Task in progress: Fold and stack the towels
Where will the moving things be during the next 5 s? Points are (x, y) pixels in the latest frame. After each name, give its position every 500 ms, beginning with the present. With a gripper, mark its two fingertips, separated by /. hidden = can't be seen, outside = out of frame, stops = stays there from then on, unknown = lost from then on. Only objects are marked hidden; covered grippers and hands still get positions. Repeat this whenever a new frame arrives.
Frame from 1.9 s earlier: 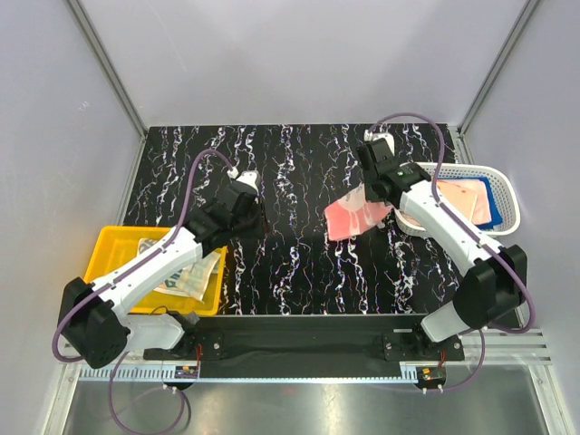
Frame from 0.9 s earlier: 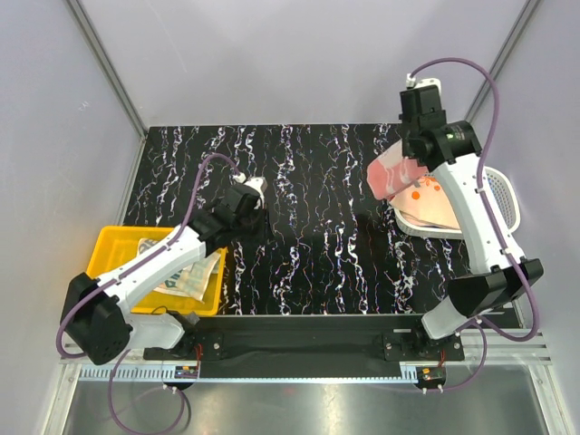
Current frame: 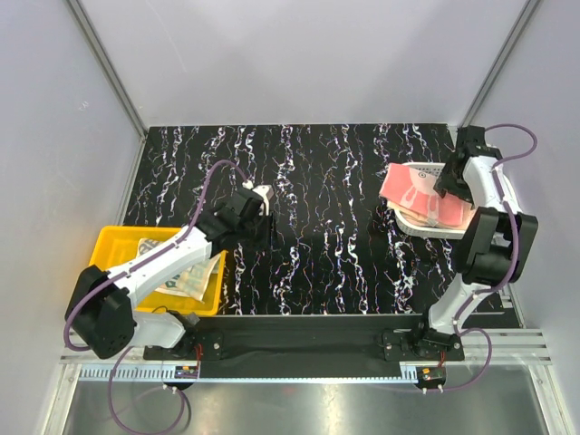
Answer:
cream towel with RABBIT lettering: (179, 269) (179, 269) (179, 269) (179, 271) (176, 252) (228, 227) (303, 242) (323, 253) stops
robot's left gripper: (273, 246)/(280, 246) (243, 230)/(257, 228) (180, 265)/(194, 251) (185, 260)/(186, 259) (172, 237)/(172, 236) (202, 192)/(202, 192) (277, 245)/(294, 245) (266, 243)/(280, 242) (289, 260)/(301, 260) (288, 265)/(303, 267) (286, 268)/(302, 269)
robot's right gripper: (445, 197)/(471, 207) (418, 173)/(450, 186) (340, 198)/(370, 199) (336, 200)/(366, 200) (336, 199)/(365, 199) (336, 192)/(366, 193) (348, 187)/(380, 190) (333, 241)/(362, 240) (350, 251)/(372, 253) (356, 259)/(379, 264) (355, 260)/(367, 263)

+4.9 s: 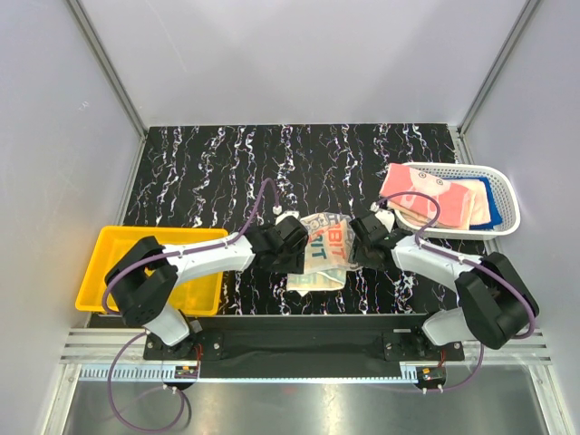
cream towel with RABBIT lettering: (322, 252) (322, 251) (319, 250) (316, 214) (311, 202) (307, 206) (302, 202) (301, 210) stops
robot's left gripper: (286, 269)/(302, 270) (293, 266)/(297, 266) (289, 259)/(290, 259) (275, 193)/(276, 193) (255, 169)/(256, 169) (261, 136)/(262, 136) (272, 155)/(273, 155) (270, 203)/(270, 202) (258, 227)/(268, 223) (263, 230)/(269, 227) (265, 233)/(271, 231)
robot's right gripper: (354, 260)/(369, 264) (361, 259)/(362, 260) (362, 238)/(362, 238) (375, 169)/(376, 169) (380, 138)/(381, 138) (352, 120)/(352, 120) (343, 146)/(343, 146) (340, 201)/(341, 201) (340, 216)/(340, 217) stops

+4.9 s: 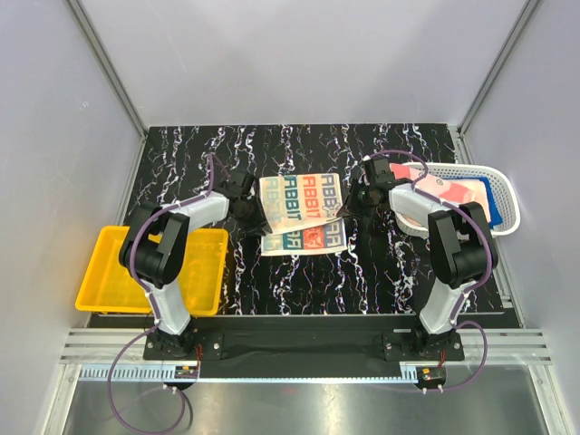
robot's left gripper: (265, 233)/(271, 231) (266, 227)/(266, 227) (266, 222)/(266, 222) (261, 219)/(261, 219) (263, 224)/(263, 224) (264, 237)/(264, 237) (263, 234)/(263, 234) (263, 244)/(264, 244) (256, 233)/(267, 233) (264, 192)/(275, 191) (254, 195)/(266, 194)
robot's right gripper: (339, 215)/(340, 215) (339, 215)/(340, 216) (340, 213)/(340, 213) (339, 212)/(339, 212) (341, 219)/(342, 219) (341, 232)/(341, 232) (342, 230)/(343, 230) (343, 240)/(343, 240) (339, 229)/(357, 233) (337, 196)/(351, 199) (341, 192)/(356, 194)

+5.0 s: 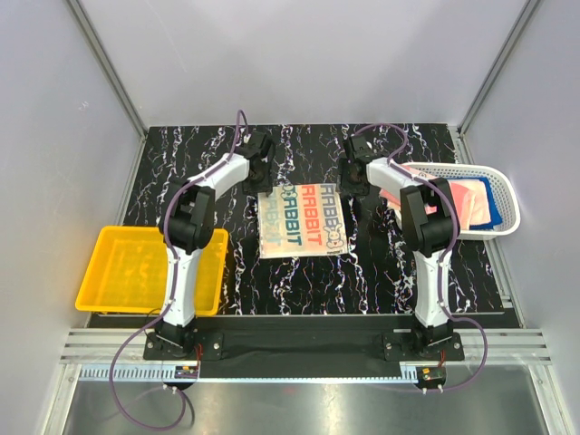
cream towel with RABBIT lettering: (302, 220) (302, 220) (301, 219) (300, 218) (300, 217) (300, 217) (299, 215) (299, 218) (298, 228) (297, 235) (297, 241)
robot's left gripper: (254, 195)/(266, 194) (256, 193)/(268, 192) (257, 192)/(268, 191) (257, 188)/(267, 186) (257, 187)/(264, 185) (264, 185)/(264, 185) (263, 179)/(263, 179) (259, 193)/(259, 193) (256, 206)/(256, 206) (255, 214)/(255, 214) (254, 227)/(254, 227)
robot's right gripper: (341, 192)/(355, 194) (337, 188)/(351, 190) (335, 186)/(346, 187) (338, 187)/(340, 187) (339, 187)/(339, 187) (336, 187)/(336, 187) (340, 183)/(340, 183) (343, 193)/(343, 193) (342, 215)/(342, 215) (342, 215)/(342, 215) (342, 234)/(342, 234)

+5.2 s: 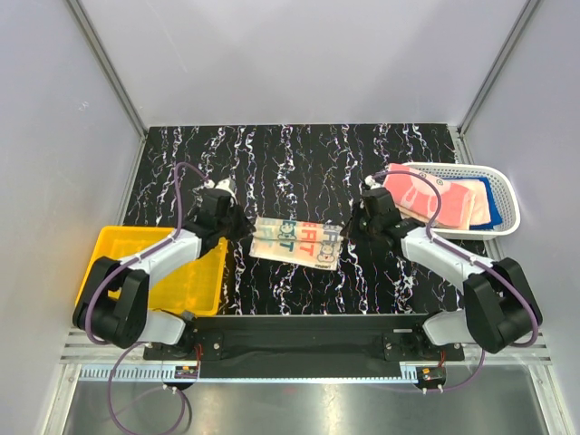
cream towel with RABBIT lettering: (296, 243) (296, 247) (295, 250) (295, 250) (295, 250) (294, 250) (312, 237) (349, 212) (371, 182) (397, 169) (420, 190)
robot's left gripper: (254, 228)/(254, 228) (250, 230)/(250, 230) (250, 241)/(251, 240) (241, 236)/(247, 234) (255, 243)/(261, 242) (254, 249)/(260, 248) (248, 229)/(256, 228) (237, 226)/(246, 226) (238, 227)/(246, 228) (242, 231)/(249, 232) (246, 234)/(254, 235)
robot's right gripper: (342, 233)/(342, 233) (342, 238)/(342, 238) (341, 255)/(341, 255) (339, 249)/(347, 251) (336, 254)/(348, 257) (323, 253)/(335, 255) (339, 246)/(339, 246) (365, 195)/(365, 195) (387, 161)/(387, 161) (429, 150)/(429, 150) (450, 204)/(473, 210)

